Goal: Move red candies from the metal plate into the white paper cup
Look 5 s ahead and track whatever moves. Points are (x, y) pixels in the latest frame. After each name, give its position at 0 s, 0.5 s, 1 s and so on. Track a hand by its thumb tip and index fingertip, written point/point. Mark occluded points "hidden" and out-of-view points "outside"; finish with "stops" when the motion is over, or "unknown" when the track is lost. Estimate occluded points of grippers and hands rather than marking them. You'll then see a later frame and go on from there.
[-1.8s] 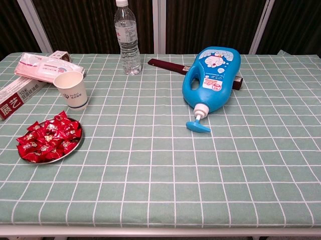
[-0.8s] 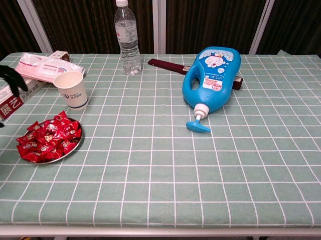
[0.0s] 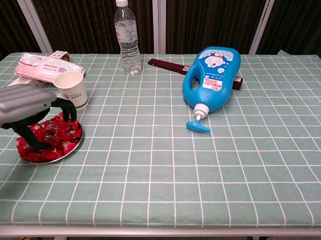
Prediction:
red wrapped candy: (72, 134) (70, 136) (62, 130) (57, 89) (67, 75) (75, 64) (74, 64) hidden hidden hidden hidden
red wrapped candy: (51, 128) (49, 130) (46, 131) (42, 92) (56, 79) (68, 69) (68, 71) hidden hidden hidden hidden
red wrapped candy: (55, 154) (61, 152) stops
left robot hand: (50, 146)/(74, 119) (56, 147)/(70, 130) (61, 139)/(68, 125) (58, 99)/(63, 88) (67, 86)/(73, 74) (74, 75)/(80, 63) (68, 74)/(79, 64) (39, 87)/(56, 63) (28, 132)/(48, 104) (33, 143)/(50, 119) (37, 141)/(46, 126)

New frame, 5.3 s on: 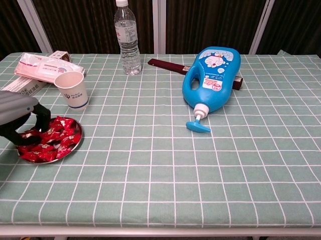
red wrapped candy: (30, 135) (33, 128) (51, 85) (69, 71) (64, 75) (62, 83) hidden hidden hidden hidden hidden
red wrapped candy: (40, 134) (43, 128) (63, 85) (77, 72) (74, 75) (75, 82) (74, 86) stops
red wrapped candy: (64, 151) (69, 146) (69, 146) (69, 146) (69, 146) (69, 146) (69, 146) (69, 146) (69, 146) (66, 144) (60, 140)
red wrapped candy: (50, 136) (52, 131) (48, 136) (48, 136) (48, 136) (48, 136) (48, 136) (48, 136) (48, 135) (46, 135) (43, 135)
left robot hand: (40, 139)/(44, 130) (45, 130)/(44, 126) (64, 87)/(62, 82) (80, 72)/(77, 68) (74, 74)/(72, 70) (68, 71)/(69, 64) (49, 86)/(56, 70) (36, 135)/(58, 106) (49, 152)/(71, 125) (53, 151)/(68, 133) (52, 144)/(60, 133)

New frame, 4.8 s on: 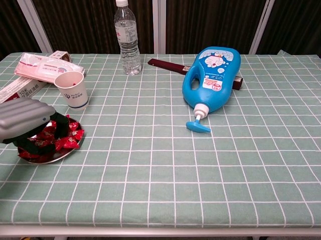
red wrapped candy: (75, 136) (70, 131) (61, 97) (69, 69) (69, 66) (74, 78) (72, 84) stops
red wrapped candy: (62, 143) (56, 135) (50, 104) (58, 77) (58, 73) (57, 75) (51, 79) (46, 108) (45, 115) stops
left robot hand: (54, 147)/(63, 135) (49, 140)/(57, 129) (44, 109)/(51, 98) (53, 79)/(59, 70) (54, 76)/(59, 67) (54, 78)/(57, 70) (54, 82)/(57, 70) (55, 80)/(59, 65) (37, 102)/(44, 86) (39, 119)/(47, 106) (44, 119)/(51, 110)

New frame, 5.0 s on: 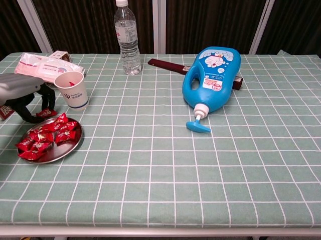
red wrapped candy: (47, 113) (45, 113) (38, 77) (61, 68) (73, 79) (75, 82) stops
red wrapped candy: (41, 148) (41, 148) (41, 148) (41, 148) (41, 148) (41, 148) (41, 148) (45, 143) (40, 139) (41, 131) (49, 102)
red wrapped candy: (42, 137) (42, 137) (42, 137) (42, 137) (42, 137) (42, 137) (42, 137) (38, 136) (31, 135) (32, 137) (33, 139)
red wrapped candy: (48, 128) (48, 128) (48, 128) (48, 128) (48, 128) (48, 128) (48, 128) (46, 128) (36, 127) (38, 128) (39, 128)
left robot hand: (44, 119)/(51, 110) (46, 116)/(48, 110) (39, 81)/(40, 75) (63, 72)/(64, 65) (59, 72)/(68, 56) (24, 106)/(38, 86) (31, 145)/(46, 121) (46, 148)/(58, 125) (43, 148)/(50, 134) (45, 136)/(47, 127) (55, 103)/(54, 98)

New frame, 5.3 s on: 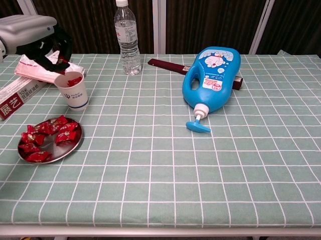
red wrapped candy: (62, 65) (69, 78) (69, 84) stops
red wrapped candy: (33, 139) (33, 139) (33, 139) (33, 139) (33, 138) (32, 137) (29, 133) (41, 102) (65, 76) (66, 80) (64, 82)
red wrapped candy: (39, 128) (39, 128) (39, 128) (39, 128) (39, 129) (38, 130) (32, 128) (46, 95) (70, 68) (73, 72) (75, 75)
left robot hand: (69, 65)/(67, 60) (70, 72)/(76, 65) (44, 76)/(56, 64) (33, 103)/(45, 87) (38, 135)/(50, 119) (40, 140)/(49, 126) (43, 134)/(42, 127) (57, 99)/(54, 94) (79, 72)/(77, 68) (80, 74)/(80, 70) (76, 74)/(81, 66)

